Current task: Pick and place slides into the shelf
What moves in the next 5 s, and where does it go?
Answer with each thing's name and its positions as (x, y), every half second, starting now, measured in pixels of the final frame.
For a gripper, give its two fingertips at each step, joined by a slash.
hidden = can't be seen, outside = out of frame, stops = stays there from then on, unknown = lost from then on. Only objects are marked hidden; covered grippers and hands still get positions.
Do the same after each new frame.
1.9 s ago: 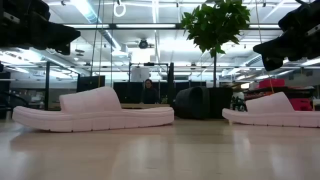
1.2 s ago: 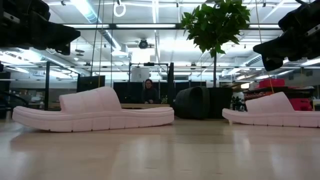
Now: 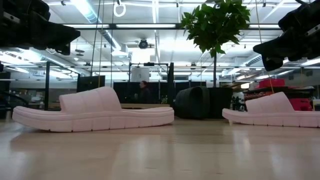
robot's left gripper: (78, 35)/(74, 32) (79, 35)/(74, 32) (79, 35)/(74, 31) (79, 35)/(74, 32) (78, 35)/(74, 32) (79, 34)/(74, 32) (79, 35)/(74, 32) (79, 35)/(74, 32) (79, 31)/(74, 26) (80, 9)/(76, 5) outside
robot's right gripper: (254, 51)/(253, 51) (254, 51)/(253, 51) (254, 51)/(253, 51) (254, 51)/(253, 51) (254, 51)/(253, 51) (254, 51)/(253, 51) (254, 51)/(253, 51) (254, 51)/(253, 51) (254, 50)/(253, 51) (254, 29)/(254, 29) outside

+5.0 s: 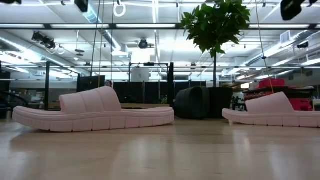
robot's right gripper: outside outside outside outside outside outside/(274, 5) (313, 54)/(313, 61) (317, 75)/(314, 86) (318, 93)/(310, 99) outside/(319, 110) outside/(319, 115)

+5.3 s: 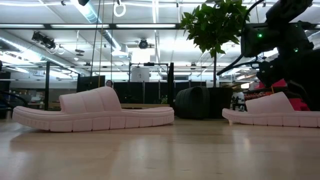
pink slide sandal: (277, 112) (277, 111) (278, 111) (277, 105) (265, 71) (231, 21) (204, 10) (176, 6) (150, 14) (132, 30) (124, 43)
robot's left gripper: outside outside outside outside outside outside outside outside outside (73, 19)/outside (76, 29)/(86, 2)
robot's right gripper: outside outside outside outside (309, 80)/(308, 80) (246, 21)/(245, 21) (219, 13)/(219, 13) (187, 6)/(187, 6) (169, 15)/(169, 15) (156, 33)/(156, 32) (149, 50)/(149, 49)

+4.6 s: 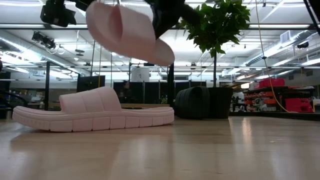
pink slide sandal: (127, 35) (123, 46) (119, 42) (119, 44) (120, 43) (119, 42) (119, 42) (108, 37) (114, 19) (112, 3) (105, 0)
robot's left gripper: (74, 23)/outside (77, 32)/(88, 6) (81, 43)/(94, 21) (85, 46)/(97, 33) (85, 41)/(97, 31) (91, 35)/(101, 27) (94, 35)/(97, 33) (88, 33)/(91, 31) (100, 24)/(101, 22) (99, 1)/outside outside
robot's right gripper: (153, 40)/(152, 39) (149, 48)/(149, 48) (146, 46)/(146, 46) (147, 48)/(147, 48) (147, 49)/(147, 49) (145, 48)/(145, 47) (145, 47)/(144, 46) (150, 30)/(149, 28) (151, 4)/(154, 9) outside outside

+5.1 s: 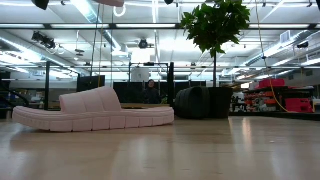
pink slide sandal: (103, 0) (90, 1) (88, 23) (87, 39) (86, 50) (86, 62) (84, 72) (82, 84) (81, 88) (81, 90) (78, 90)
robot's left gripper: outside (76, 3)/(77, 1) (76, 26)/(77, 23) (77, 48)/(78, 46) (81, 58)/(82, 55) (77, 66)/(78, 64) (74, 74)/(76, 72) (72, 85)/(74, 83) (72, 90)/(73, 88) (69, 94)/(71, 92) (66, 94)/(68, 92)

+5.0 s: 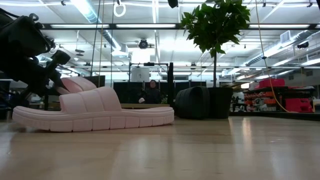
pink slide sandal: (78, 90) (77, 89) (74, 91) (71, 93) (69, 95) stops
robot's left gripper: (66, 94)/(68, 92) (66, 92)/(68, 90) (64, 94)/(67, 91) (61, 97)/(70, 88) (58, 103)/(71, 90) (61, 100)/(74, 85) (70, 87)/(79, 69) (82, 51)/(86, 30) (87, 3)/outside outside outside
robot's right gripper: outside outside outside outside outside outside outside (138, 4)/(147, 21) (164, 43)/(174, 56) (170, 77)/(184, 90) (163, 83)/(180, 96)

